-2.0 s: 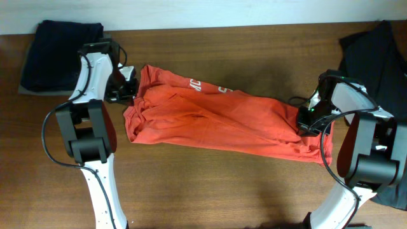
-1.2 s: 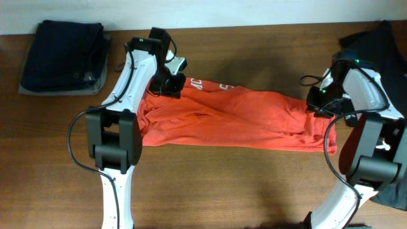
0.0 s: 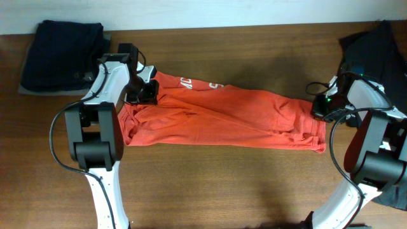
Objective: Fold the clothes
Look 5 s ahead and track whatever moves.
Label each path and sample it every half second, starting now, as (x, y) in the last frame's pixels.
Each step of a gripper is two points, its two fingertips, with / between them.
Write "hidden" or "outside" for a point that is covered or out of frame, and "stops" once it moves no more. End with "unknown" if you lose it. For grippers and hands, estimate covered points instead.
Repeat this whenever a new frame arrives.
red T-shirt with white lettering: (213, 114) (211, 114) (206, 115) (203, 115) (203, 115) (202, 115) (201, 118) stops
robot's left gripper: (156, 103)/(156, 103) (151, 105)/(151, 105) (144, 106)/(144, 106) (143, 106)/(143, 106) (143, 106)/(143, 106) (143, 106)/(143, 106) (135, 113)/(135, 113) (125, 108)/(125, 108) (162, 89)/(162, 89) (172, 96)/(172, 96) (171, 105)/(171, 105)
robot's right gripper: (315, 118)/(315, 118) (318, 113)/(318, 113) (329, 98)/(329, 98) (291, 126)/(302, 129) (297, 134)/(312, 139) (303, 138)/(303, 138) (312, 137)/(312, 137) (309, 137)/(322, 142) (296, 99)/(298, 100) (275, 106)/(275, 106) (283, 108)/(283, 108)

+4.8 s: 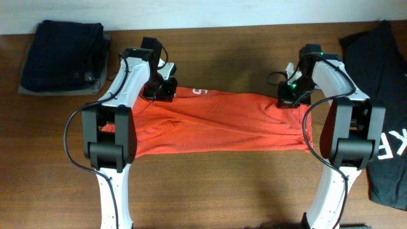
robot's left gripper: (171, 100)/(171, 100) (163, 105)/(163, 105) (152, 102)/(152, 102) (141, 85)/(141, 85) (191, 101)/(191, 101) (191, 117)/(191, 117) (167, 118)/(167, 118) (144, 104)/(144, 104) (125, 91)/(154, 90) stops
robot's right gripper: (279, 107)/(280, 107) (290, 109)/(290, 109) (298, 100)/(299, 100) (307, 88)/(307, 88) (254, 114)/(254, 114) (266, 119)/(266, 120) (282, 119)/(282, 119) (304, 111)/(307, 113) (307, 96)/(335, 104) (313, 111)/(335, 121) (309, 113)/(325, 124)

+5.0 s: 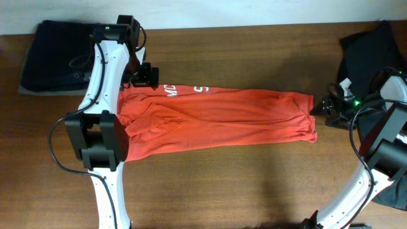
red T-shirt with white lettering: (203, 119) (207, 119) (210, 118) (224, 118) (228, 119) (223, 119) (220, 119) stops
robot's right gripper: (309, 113)/(325, 124) (296, 116)/(305, 124) (297, 124)/(297, 125) (330, 116)/(330, 116) (305, 114)/(305, 114) (290, 119)/(292, 119) (283, 119)/(283, 119) (278, 117)/(278, 117) (265, 118)/(274, 117) (258, 100)/(282, 97) (286, 92)/(286, 92)

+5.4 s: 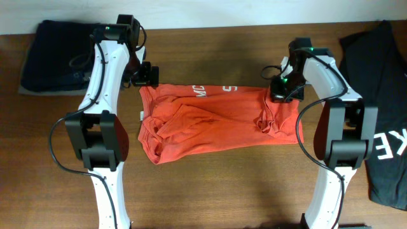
robot's right gripper: (273, 101)/(273, 101) (249, 96)/(249, 96) (281, 95)/(289, 96) (270, 126)/(276, 126) (258, 136)/(258, 136) (283, 100)/(284, 100) (280, 98)/(281, 98) (274, 93)/(275, 94) (276, 75)/(278, 76) (264, 91)/(266, 92) (252, 95)/(254, 96)

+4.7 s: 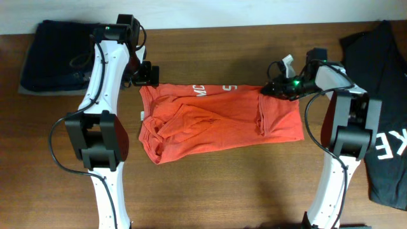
red T-shirt with white lettering: (219, 118) (219, 118) (219, 118) (218, 120) (218, 120) (218, 120) (218, 120) (224, 120) (230, 120) stops
robot's right gripper: (259, 91)/(262, 92) (269, 89)/(271, 90) (283, 109)/(286, 110) (278, 127)/(280, 128) (300, 103)/(312, 112) (297, 112)/(311, 117) (284, 112)/(298, 116) (285, 119)/(285, 119) (310, 112)/(311, 112) (294, 111)/(294, 111) (293, 104)/(293, 104)

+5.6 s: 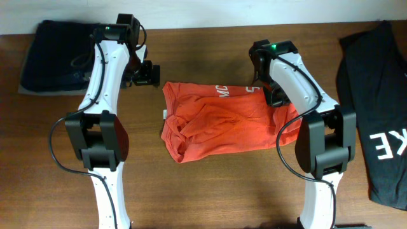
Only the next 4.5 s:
red T-shirt with white lettering: (229, 120) (229, 120) (224, 120) (221, 120) stops
robot's right gripper: (292, 103)/(292, 103) (293, 102)/(294, 102) (270, 110)/(272, 109) (231, 118)/(245, 113) (247, 89)/(251, 89) (243, 95)/(243, 95) (236, 91)/(236, 91) (253, 79)/(253, 79) (260, 93)/(260, 93) (249, 121)/(249, 122)

